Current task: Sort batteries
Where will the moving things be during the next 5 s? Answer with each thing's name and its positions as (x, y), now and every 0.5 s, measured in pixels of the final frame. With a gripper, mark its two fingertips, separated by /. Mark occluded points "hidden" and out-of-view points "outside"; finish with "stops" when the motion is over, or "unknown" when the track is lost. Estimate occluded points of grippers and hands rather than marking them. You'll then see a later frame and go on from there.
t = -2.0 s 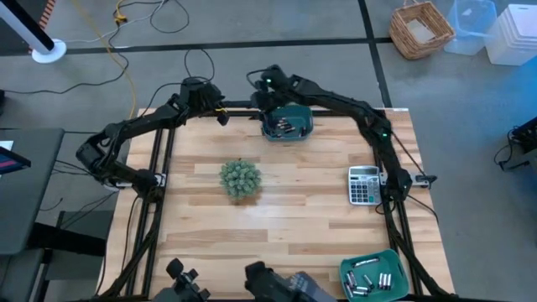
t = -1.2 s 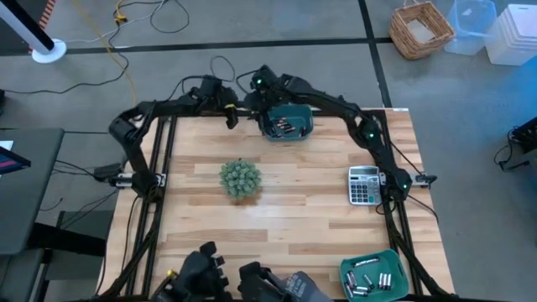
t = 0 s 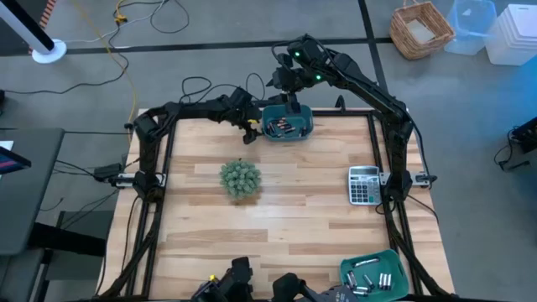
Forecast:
robot's left gripper: (260, 123)/(261, 134) (264, 126)/(265, 137) (263, 127)/(265, 138) (264, 129)/(265, 138) (263, 131)/(264, 140) (259, 134)/(260, 142) (258, 139)/(258, 148) (277, 152)/(274, 162) (286, 132)/(286, 143) (277, 114)/(282, 127) (277, 112)/(283, 125)
robot's right gripper: (269, 100)/(267, 87) (270, 101)/(268, 88) (271, 100)/(269, 87) (271, 100)/(269, 87) (271, 99)/(270, 86) (272, 99)/(270, 86) (281, 85)/(280, 71) (294, 87)/(293, 72) (306, 97)/(304, 81) (304, 114)/(301, 97) (307, 116)/(303, 100)

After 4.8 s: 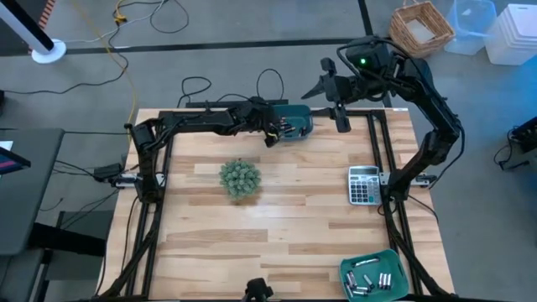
robot's left gripper: (277, 115)/(283, 129) (270, 102)/(276, 115) (241, 112)/(247, 122) (227, 70)/(237, 78) (214, 63)/(225, 68) (197, 57)/(209, 60) (227, 78)/(233, 85) (237, 128)/(235, 135) (242, 139)/(240, 148) (241, 150)/(238, 158) (249, 160)/(244, 168)
robot's right gripper: (305, 116)/(302, 99) (305, 103)/(303, 89) (291, 128)/(289, 117) (300, 97)/(302, 86) (327, 61)/(333, 54) (349, 44)/(358, 41) (333, 43)/(341, 40) (307, 47)/(314, 42) (287, 81)/(290, 74) (278, 107)/(280, 99) (282, 104)/(286, 97)

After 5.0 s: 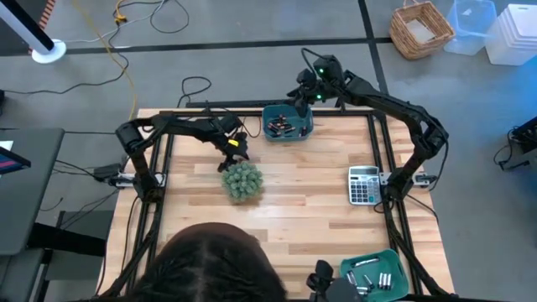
small cylindrical battery: (240, 161) hidden hidden (253, 154) (266, 154) (284, 159) (315, 203) (336, 233) (347, 258) (351, 269) (351, 271)
robot's left gripper: (249, 160)/(244, 168) (247, 164)/(245, 168) (247, 164)/(246, 166) (253, 155)/(252, 157) (269, 142)/(268, 144) (285, 159)/(284, 161) (314, 200)/(313, 202) (350, 248)/(348, 250) (360, 260)/(359, 262) (352, 278)/(350, 280) (354, 272)/(352, 275)
robot's right gripper: (282, 104)/(286, 97) (284, 101)/(288, 94) (284, 100)/(288, 93) (285, 98)/(289, 91) (282, 88)/(285, 78) (284, 66)/(285, 51) (334, 75)/(329, 58) (353, 112)/(342, 93) (318, 135)/(309, 117) (297, 142)/(290, 125) (299, 141)/(291, 123)

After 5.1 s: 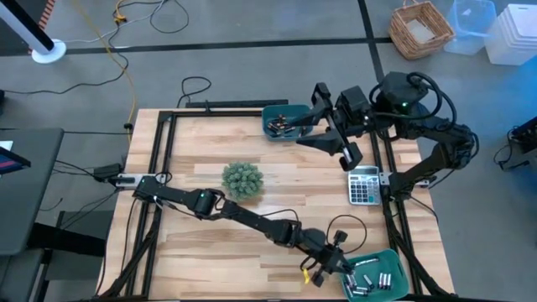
small cylindrical battery: (351, 271) (355, 271) (363, 271) (362, 270) stops
robot's left gripper: (353, 272)/(352, 275) (355, 268)/(351, 276) (358, 245)/(355, 252) (312, 189)/(312, 190) (239, 169)/(239, 169) (218, 170)/(218, 170) (214, 174)/(214, 174) (212, 181)/(212, 181) (215, 188)/(215, 188) stops
robot's right gripper: (299, 141)/(291, 123) (299, 141)/(291, 124) (305, 149)/(298, 131) (315, 139)/(313, 129) (326, 160)/(326, 160) (338, 172)/(338, 172) (336, 176)/(336, 176) (336, 182)/(336, 181) stops

